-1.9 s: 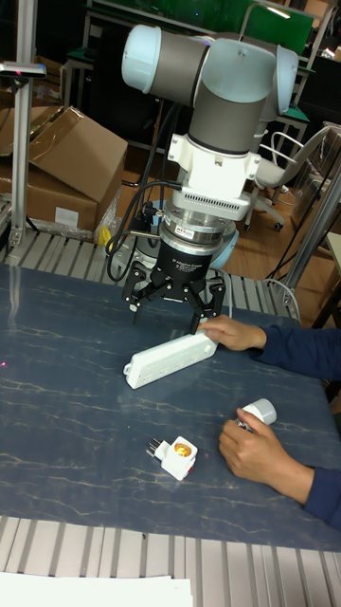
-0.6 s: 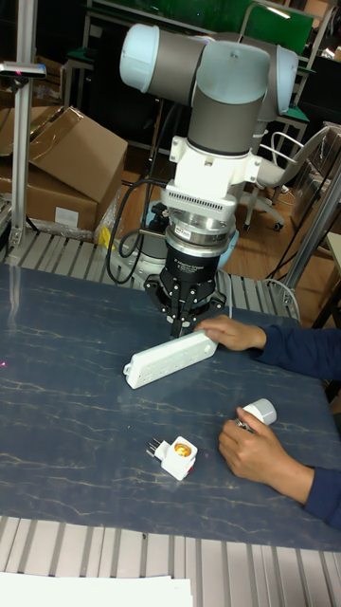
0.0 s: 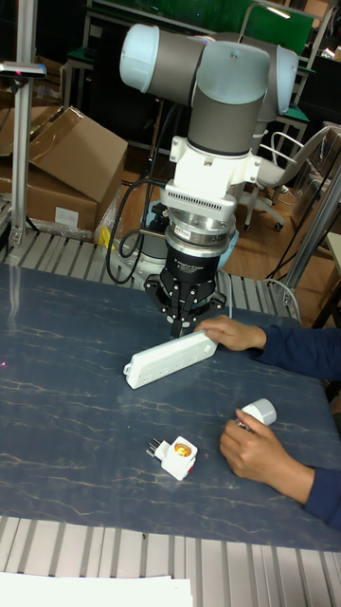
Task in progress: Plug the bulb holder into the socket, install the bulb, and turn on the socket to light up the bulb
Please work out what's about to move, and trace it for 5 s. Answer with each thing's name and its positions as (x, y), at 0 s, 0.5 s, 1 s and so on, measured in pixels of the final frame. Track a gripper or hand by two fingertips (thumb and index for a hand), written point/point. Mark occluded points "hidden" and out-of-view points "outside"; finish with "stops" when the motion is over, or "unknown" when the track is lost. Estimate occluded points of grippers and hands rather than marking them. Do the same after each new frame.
white bulb holder with plug: (175, 457) (175, 457) (175, 457) (178, 451) (183, 442) (187, 433) (181, 428) (175, 423) (171, 420) (171, 420) (163, 420)
robot gripper: (174, 337)/(177, 337) (169, 336)/(173, 336) (165, 335)/(169, 336) (166, 335)/(170, 336) (169, 336)/(172, 337) (172, 337)/(175, 338) (172, 336)/(175, 337) (172, 335)/(176, 336) (171, 335)/(177, 335) (164, 335)/(180, 338) (160, 339)/(183, 343)
hand on the right: (237, 411)/(231, 422) (225, 429)/(215, 445) (214, 447)/(200, 468) (210, 446)/(193, 467) (207, 439)/(186, 456) (204, 432)/(179, 446) (198, 429)/(172, 442) (192, 426)/(166, 437) (188, 424)/(161, 434) (189, 424)/(161, 434) (180, 424)/(152, 434)

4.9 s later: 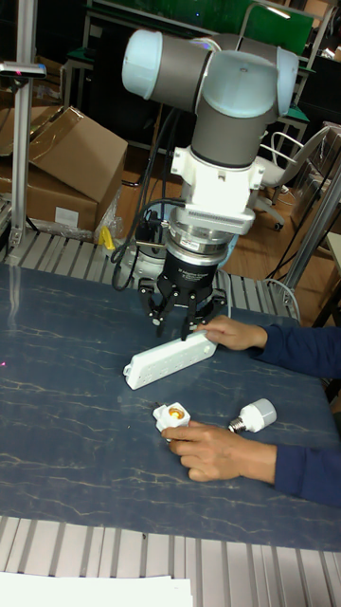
white bulb holder with plug: (172, 420) (126, 421) (79, 422) (61, 423) (62, 423) (64, 423) (85, 426) (112, 430) (130, 435) (146, 441) (161, 446)
robot gripper: (159, 336)/(183, 340) (164, 350)/(180, 352) (169, 364)/(177, 364) (158, 369)/(168, 369) (126, 369)/(148, 367) (94, 369)/(128, 366) (86, 382)/(126, 376) (83, 398)/(128, 388) (101, 407)/(145, 397) (124, 413)/(167, 405) (148, 420)/(188, 413)
hand on the right: (189, 424)/(162, 434) (142, 426)/(112, 435) (95, 427)/(61, 436) (77, 429)/(42, 437) (78, 429)/(44, 438) (80, 430)/(45, 438) (102, 433)/(69, 442) (129, 437)/(98, 447) (147, 442)/(117, 453) (163, 448)/(133, 459) (179, 454)/(149, 464)

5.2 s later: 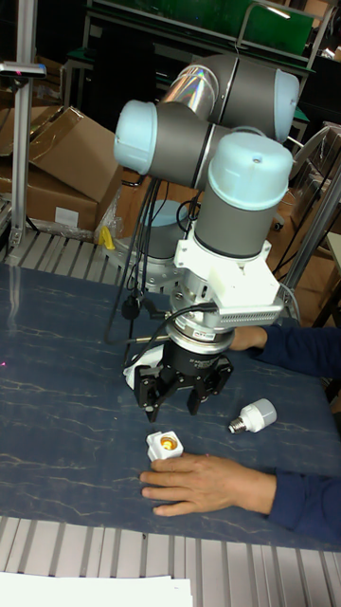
white bulb holder with plug: (165, 448) (161, 446) (158, 445) (159, 443) (159, 445) (159, 446) (159, 446) (159, 445) (164, 449) (170, 455) (174, 463)
robot gripper: (152, 421)/(192, 414) (154, 415)/(194, 406) (155, 410)/(195, 400) (158, 408)/(198, 397) (155, 408)/(195, 399) (152, 411)/(193, 403) (155, 424)/(195, 416) (157, 436)/(197, 430) (158, 452)/(195, 444) (158, 468)/(192, 457) (158, 479)/(190, 466)
hand on the right: (182, 455)/(152, 466) (178, 454)/(147, 464) (175, 452)/(143, 462) (175, 451)/(144, 459) (175, 452)/(144, 462) (175, 454)/(143, 464) (175, 453)/(143, 463) (175, 453)/(143, 462) (179, 459)/(149, 467) (185, 466)/(155, 473) (190, 474)/(160, 481)

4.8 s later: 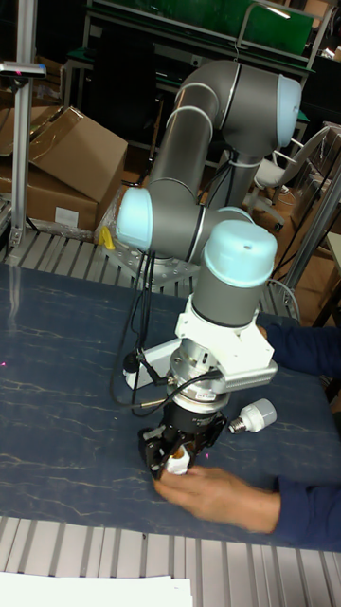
white bulb holder with plug: (173, 458) (175, 470) (176, 482) (177, 489) (177, 480) (176, 475) (175, 473) (174, 470) (175, 464) (179, 446) (175, 432)
robot gripper: (158, 478)/(190, 466) (158, 481)/(191, 467) (158, 485)/(193, 469) (158, 488)/(194, 470) (158, 488)/(193, 468) (158, 487)/(192, 467) (159, 484)/(190, 466) (161, 479)/(189, 465) (164, 471)/(190, 459) (169, 452)/(195, 441) (166, 439)/(190, 428)
hand on the right: (188, 470)/(159, 476) (192, 479)/(162, 488) (195, 488)/(165, 499) (198, 493)/(166, 506) (195, 485)/(160, 496) (193, 482)/(157, 490) (192, 480)/(156, 489) (192, 478)/(153, 489) (200, 473)/(165, 487) (235, 460)/(222, 478) (239, 452)/(230, 465)

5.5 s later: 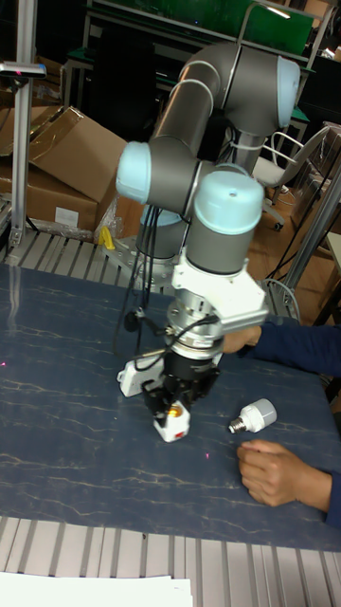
white bulb holder with plug: (171, 418) (158, 413) (153, 410) (157, 410) stops
white power strip: (170, 367) (169, 370) (169, 372) (170, 373) (170, 375) (170, 376) (170, 377) (170, 378) stops
robot gripper: (162, 426)/(186, 414) (150, 420)/(174, 408) (145, 417)/(169, 405) (149, 418)/(172, 406) (148, 418)/(171, 406) (147, 418)/(170, 406) (147, 417)/(170, 406) (147, 417)/(171, 405) (148, 417)/(172, 405) (148, 418)/(172, 406) (148, 420)/(172, 408)
hand on the left: (200, 349)/(189, 340) (198, 353)/(187, 344) (199, 355)/(187, 347) (201, 356)/(189, 348) (199, 357)/(188, 349) (198, 358)/(188, 350) (197, 359)/(188, 351) (198, 360)/(189, 351) stops

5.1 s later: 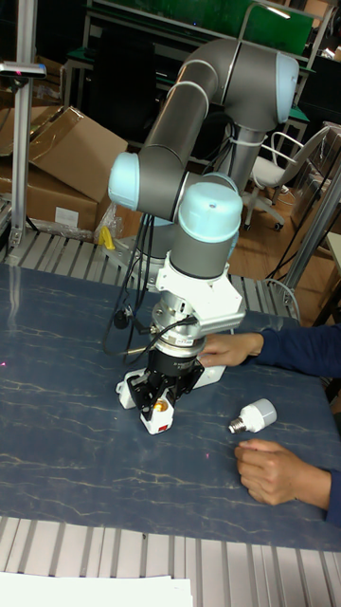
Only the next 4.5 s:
white bulb holder with plug: (156, 412) (156, 411) (155, 411) (154, 409) (152, 407) (151, 406) (152, 405) (154, 405) (155, 408) (157, 414)
robot gripper: (148, 420)/(172, 408) (148, 420)/(171, 408) (148, 419)/(171, 408) (146, 418)/(169, 407) (144, 417)/(167, 406) (143, 416)/(167, 405) (144, 416)/(168, 405) (145, 415)/(169, 404) (146, 419)/(170, 408) (148, 425)/(172, 414)
hand on the left: (199, 362)/(189, 353) (200, 363)/(190, 353) (201, 364)/(190, 353) (201, 364)/(190, 353) (201, 363)/(189, 352) (200, 364)/(187, 351) (200, 366)/(186, 350) (200, 368)/(184, 349) (201, 371)/(183, 351) (203, 375)/(184, 356)

